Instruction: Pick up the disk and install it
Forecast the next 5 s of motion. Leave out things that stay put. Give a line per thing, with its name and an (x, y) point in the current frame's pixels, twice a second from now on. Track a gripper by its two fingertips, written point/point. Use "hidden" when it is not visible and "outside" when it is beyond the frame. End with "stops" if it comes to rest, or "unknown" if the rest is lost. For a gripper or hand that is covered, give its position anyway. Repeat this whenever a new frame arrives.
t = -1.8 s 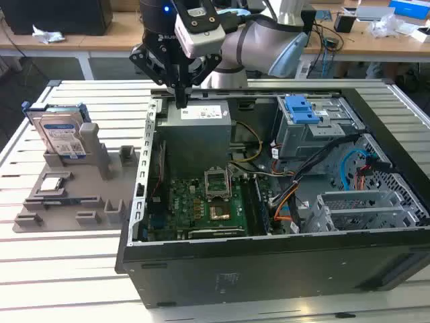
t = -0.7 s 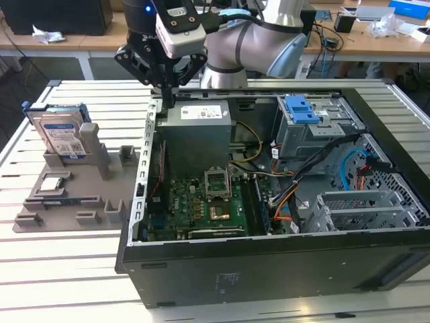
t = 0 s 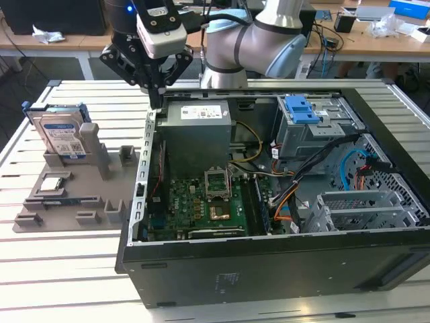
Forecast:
black robot gripper: (154, 109)/(159, 108) (147, 109)/(153, 108) (141, 109)/(147, 108) (135, 109)/(141, 108) (128, 110)/(134, 108) (122, 110)/(128, 108) (115, 110)/(122, 109) (109, 110)/(115, 109) (102, 110)/(108, 109) (95, 110)/(101, 109) (89, 110)/(95, 109)

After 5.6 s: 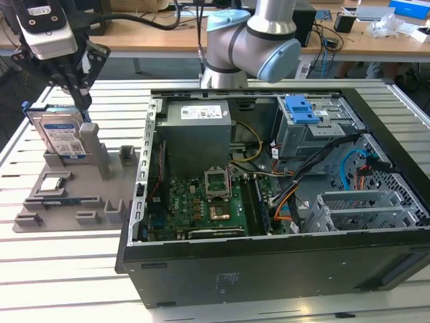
black robot gripper: (81, 110)/(87, 109) (73, 110)/(79, 109) (66, 110)/(72, 109) (57, 110)/(63, 109) (48, 110)/(54, 109) (39, 110)/(44, 109) (29, 110)/(35, 109) (25, 110)/(30, 109) (23, 110)/(28, 109) stops

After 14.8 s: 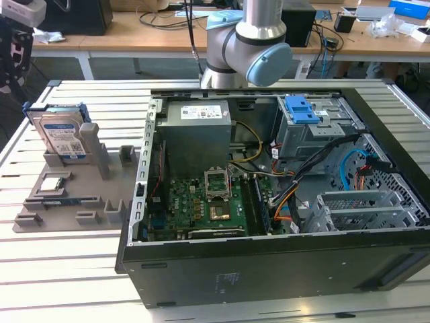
black robot gripper: (21, 106)/(26, 104) (21, 106)/(25, 104) (21, 106)/(25, 104) (21, 106)/(25, 104) (21, 106)/(25, 104) (21, 106)/(25, 103) (21, 106)/(24, 103) (21, 106)/(24, 103) (19, 107)/(26, 101) (17, 108)/(28, 98) (14, 109)/(30, 96)

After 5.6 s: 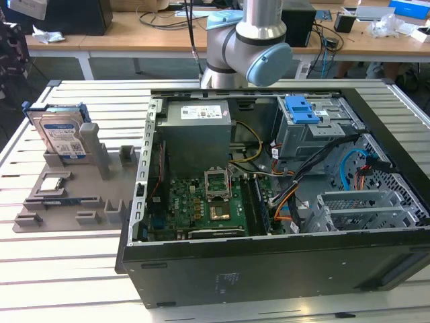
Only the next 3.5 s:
black robot gripper: (11, 110)/(33, 94) (12, 110)/(33, 93) (14, 108)/(34, 91) (16, 105)/(37, 89) (17, 104)/(38, 88) (19, 103)/(39, 87) (21, 101)/(41, 85) (23, 100)/(43, 84)

